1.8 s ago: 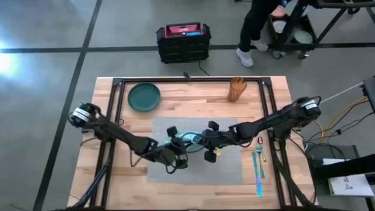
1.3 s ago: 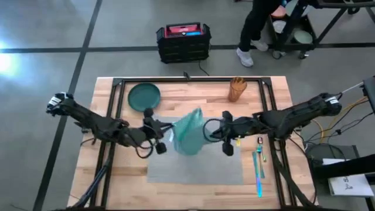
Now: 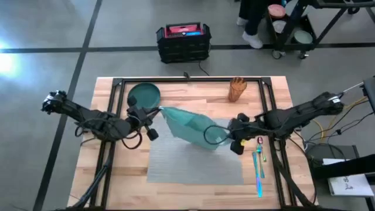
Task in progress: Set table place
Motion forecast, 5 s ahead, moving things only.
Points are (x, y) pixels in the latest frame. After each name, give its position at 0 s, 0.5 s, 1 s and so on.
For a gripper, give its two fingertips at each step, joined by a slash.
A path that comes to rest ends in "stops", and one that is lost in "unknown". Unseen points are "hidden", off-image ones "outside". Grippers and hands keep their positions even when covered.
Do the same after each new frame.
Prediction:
light teal cloth napkin: (193, 127) (175, 127) (171, 129) (170, 127) (170, 126) (170, 125) (171, 127) (173, 127) (182, 125) (191, 112) (192, 103)
left gripper: (162, 108)/(161, 107) (162, 108)/(161, 107) (168, 114)/(166, 111) (166, 114)/(165, 111) (165, 113)/(165, 110) (165, 112)/(164, 110) (164, 112)/(164, 110) (163, 111)/(163, 110) (163, 107)/(162, 105) (160, 90)/(159, 88) (156, 91)/(156, 89)
right gripper: (226, 138)/(226, 134) (225, 141)/(225, 131) (194, 121)/(195, 114) (187, 123)/(187, 115) (179, 124)/(180, 116) (176, 124)/(177, 116) (180, 120)/(181, 115) (185, 116)/(185, 113) (208, 105)/(208, 104) (229, 87)/(229, 85) (234, 85)/(234, 84)

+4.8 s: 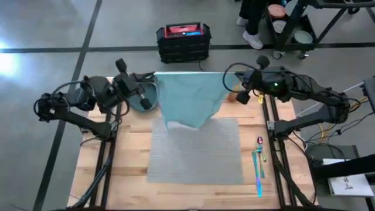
light teal cloth napkin: (190, 97) (193, 112) (194, 133) (192, 147) (192, 151) stops
left gripper: (156, 74)/(155, 72) (157, 117)/(156, 115) (159, 161)/(158, 159) (160, 184)/(159, 182) (161, 190)/(160, 188) (158, 191)/(154, 189) (157, 175)/(152, 171) (156, 155)/(152, 150) (154, 139)/(151, 133) (151, 137)/(149, 133) (149, 135)/(148, 134)
right gripper: (234, 74)/(234, 73) (234, 102)/(234, 100) (231, 140)/(232, 138) (228, 167)/(229, 166) (224, 175)/(226, 174) (225, 176)/(228, 173) (221, 168)/(225, 164) (217, 157)/(220, 153) (213, 149)/(215, 145) (213, 150)/(215, 147) (213, 151)/(214, 149)

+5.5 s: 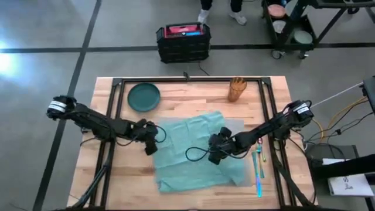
light teal cloth napkin: (197, 153) (206, 155) stops
gray placemat: (202, 152) (210, 154) stops
left gripper: (153, 141)/(152, 139) (162, 145)/(161, 142) (155, 144)/(153, 137) (169, 151)/(168, 142) (176, 154)/(175, 151) (169, 143)/(168, 141) (175, 145)/(173, 143) (180, 148)/(179, 145) (180, 151)/(178, 148) (183, 158)/(182, 153) (181, 156)/(180, 153)

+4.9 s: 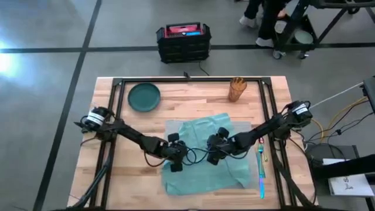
left gripper: (182, 156)/(181, 154) (175, 153)/(174, 151) (168, 150)/(167, 147) (164, 149)/(162, 146) (166, 159)/(163, 152) (165, 170)/(162, 165) (166, 182)/(164, 180) (166, 190)/(164, 188) (168, 190)/(164, 186) (171, 189)/(165, 183) (172, 188)/(168, 185)
right gripper: (211, 151)/(212, 149) (211, 151)/(212, 149) (211, 150)/(212, 149) (211, 147)/(213, 144) (219, 147)/(222, 141) (229, 166)/(232, 160) (233, 175)/(235, 172) (234, 177)/(235, 175) (234, 178)/(235, 176) (234, 178)/(236, 176) (237, 179)/(238, 176)

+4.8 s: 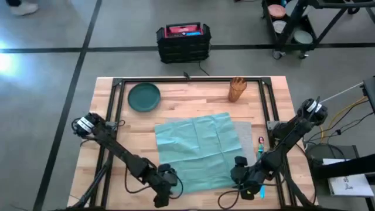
light teal cloth napkin: (200, 154) (200, 154) (200, 154) (200, 154) (200, 154) (200, 154) (200, 154) (200, 154) (200, 152) (197, 152) (194, 159)
left gripper: (172, 189)/(166, 184) (172, 188)/(171, 186) (172, 188)/(171, 186) (172, 188)/(171, 186) (173, 188)/(171, 186) (173, 187)/(171, 186) (173, 187)/(171, 185) (173, 187)/(172, 185) (169, 182)/(167, 180) (161, 181)/(159, 179) (152, 184)/(150, 182)
right gripper: (234, 178)/(236, 176) (240, 181)/(243, 176) (246, 188)/(249, 181) (243, 189)/(246, 180) (240, 189)/(243, 179) (239, 189)/(242, 179) (242, 187)/(244, 181) (245, 185)/(246, 182) (245, 180)/(246, 178) (244, 181)/(244, 179) (241, 188)/(241, 187)

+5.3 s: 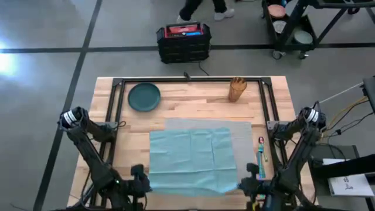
light teal cloth napkin: (192, 162) (191, 156) (191, 154) (190, 153) (189, 151) stops
left gripper: (149, 180)/(148, 178) (151, 160)/(150, 158) (152, 155)/(151, 153) (152, 150)/(151, 149) (151, 146)/(150, 145) (151, 144)/(149, 142) (151, 144)/(149, 141) (151, 143)/(146, 139) (154, 153)/(149, 148) (150, 155)/(148, 152) (149, 149)/(147, 146)
right gripper: (237, 187)/(238, 185) (228, 158)/(229, 156) (225, 149)/(226, 147) (223, 145)/(224, 144) (221, 140)/(222, 139) (220, 137)/(222, 135) (220, 138)/(223, 135) (220, 135)/(225, 131) (219, 148)/(223, 142) (223, 155)/(225, 150) (223, 156)/(225, 153)

